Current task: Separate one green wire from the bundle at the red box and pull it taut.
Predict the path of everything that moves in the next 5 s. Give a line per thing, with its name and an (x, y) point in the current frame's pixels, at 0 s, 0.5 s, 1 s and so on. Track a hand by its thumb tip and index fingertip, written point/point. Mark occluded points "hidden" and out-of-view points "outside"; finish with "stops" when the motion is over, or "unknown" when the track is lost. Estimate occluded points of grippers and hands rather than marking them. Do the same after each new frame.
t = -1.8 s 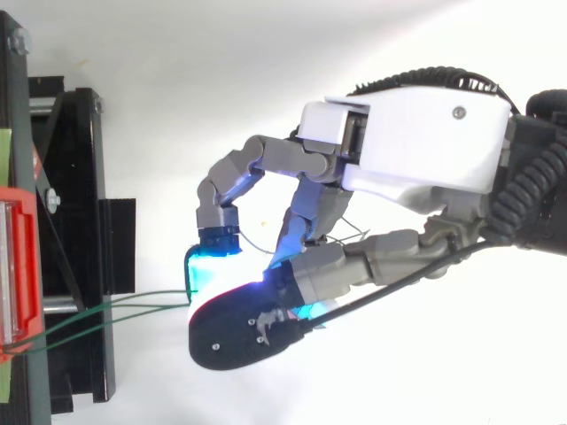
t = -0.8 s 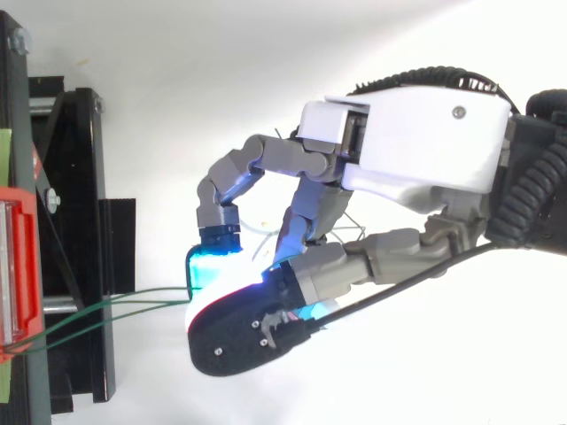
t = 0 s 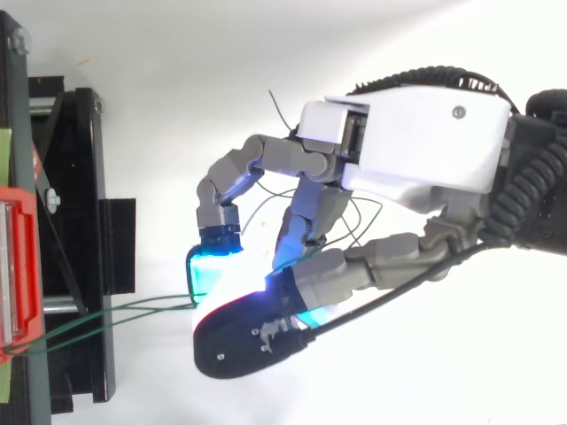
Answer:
green wire: (230, 287) (224, 285) (229, 293) (231, 306) (226, 292) (225, 288) (225, 285) (228, 284) (229, 278) (223, 263) (228, 268)
green wire: (220, 297) (217, 296) (219, 306) (221, 319) (216, 303) (218, 297) (219, 293) (218, 293) (219, 282) (217, 264) (217, 270)
green wire: (220, 300) (217, 299) (219, 307) (221, 317) (216, 306) (218, 300) (219, 297) (218, 299) (219, 287) (217, 267) (217, 274)
robot hand: (195, 343)/(212, 316) (184, 326)/(211, 315) (195, 342)/(212, 317) (206, 358)/(212, 318) (178, 316)/(211, 313) (178, 309)/(211, 312) (178, 306)/(212, 312) (183, 321)/(211, 313) (190, 330)/(212, 313) (178, 302)/(212, 310) (183, 312)/(212, 312)

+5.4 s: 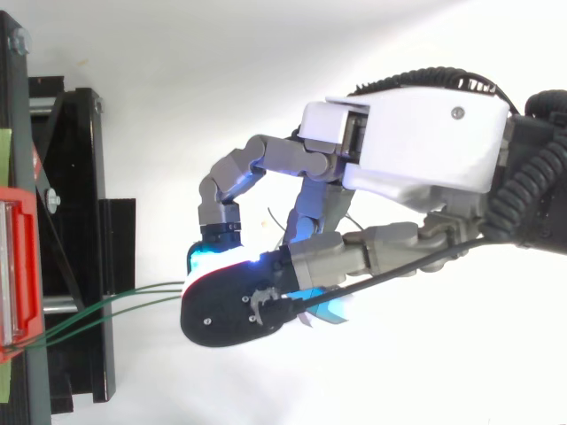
green wire: (225, 279) (228, 291) (230, 298) (230, 297) (231, 301) (232, 308) (233, 312) (230, 300) (230, 290) (235, 296) (241, 302)
green wire: (217, 286) (219, 301) (220, 309) (220, 306) (221, 308) (222, 313) (223, 316) (220, 304) (221, 294) (225, 300) (230, 305)
green wire: (217, 291) (219, 307) (220, 315) (220, 311) (221, 314) (222, 323) (223, 328) (220, 318) (221, 305) (225, 308) (230, 311)
robot hand: (182, 311)/(212, 312) (192, 333)/(212, 313) (201, 351)/(212, 314) (207, 362)/(212, 314) (207, 370)/(209, 317) (204, 375)/(203, 322) (203, 376)/(201, 323) (212, 360)/(215, 308) (246, 350)/(247, 291) (269, 352)/(266, 305) (291, 353)/(285, 318)

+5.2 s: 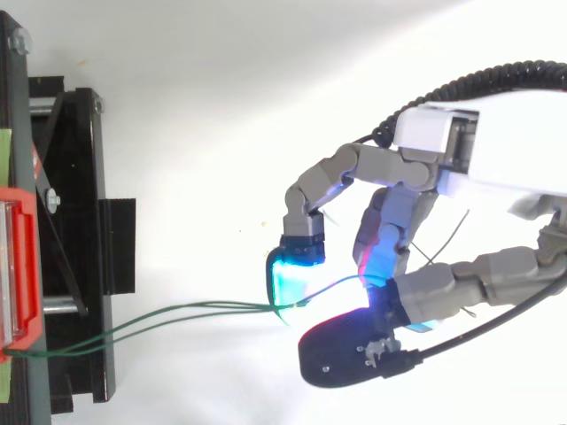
green wire: (243, 305) (242, 314) (241, 317) (240, 316) (235, 301) (231, 293) (231, 293) (231, 295) (232, 297) stops
green wire: (232, 307) (232, 319) (230, 322) (229, 319) (225, 305) (223, 296) (222, 297) (223, 303) (224, 310) (225, 317) (224, 323)
green wire: (232, 313) (232, 328) (230, 329) (229, 327) (225, 310) (223, 300) (222, 301) (223, 304) (224, 312) (225, 319) (224, 328)
robot hand: (300, 354)/(292, 323) (300, 386)/(284, 333) (292, 389)/(275, 338) (297, 403)/(271, 336) (263, 372)/(252, 323) (248, 360)/(241, 315) (238, 348)/(240, 314) (241, 357)/(240, 315) (243, 361)/(239, 316) (246, 366)/(238, 317) (254, 377)/(237, 319)

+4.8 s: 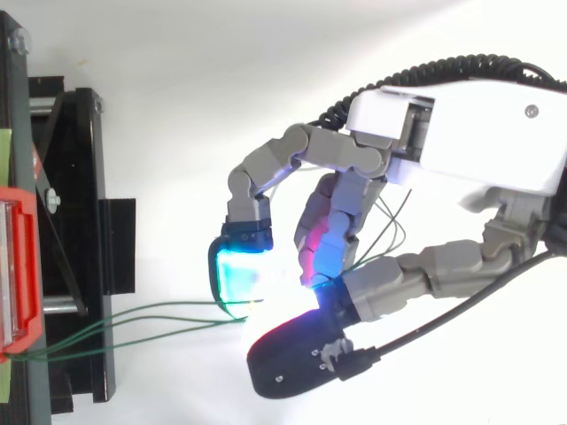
green wire: (234, 302) (231, 301) (227, 300) (226, 300) (227, 302) (227, 303) (226, 289) (224, 249) (230, 196) (236, 185) (233, 243)
green wire: (225, 321) (223, 325) (221, 324) (220, 323) (220, 324) (220, 324) (218, 310) (215, 272) (204, 233) (140, 240) (132, 254)
green wire: (225, 323) (223, 336) (221, 336) (220, 336) (220, 337) (220, 337) (218, 323) (216, 282) (203, 241) (130, 248) (128, 261)
robot hand: (247, 368)/(237, 318) (264, 390)/(237, 321) (254, 375)/(234, 320) (232, 342)/(230, 320) (232, 344)/(228, 322) (232, 347)/(226, 324) (242, 328)/(235, 308) (268, 271)/(266, 260) (301, 202)/(305, 198) (320, 197)/(321, 194) (311, 305)/(301, 296)

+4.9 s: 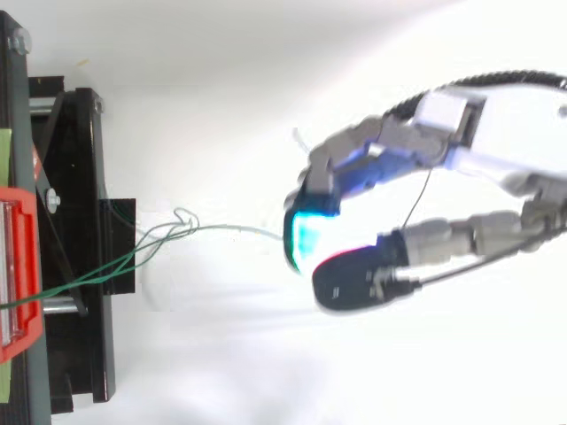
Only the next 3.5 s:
green wire: (232, 228) (232, 278) (227, 288) (227, 292) (226, 294) (225, 295) (224, 298) (224, 301)
green wire: (131, 252) (131, 251) (127, 241) (130, 243) stops
robot hand: (313, 282)/(305, 272) (305, 360)/(287, 352) (299, 380)/(274, 369) (299, 384)/(275, 373) (299, 387)/(275, 376) (300, 388)/(275, 378) (300, 392)/(275, 381) (300, 396)/(276, 384)

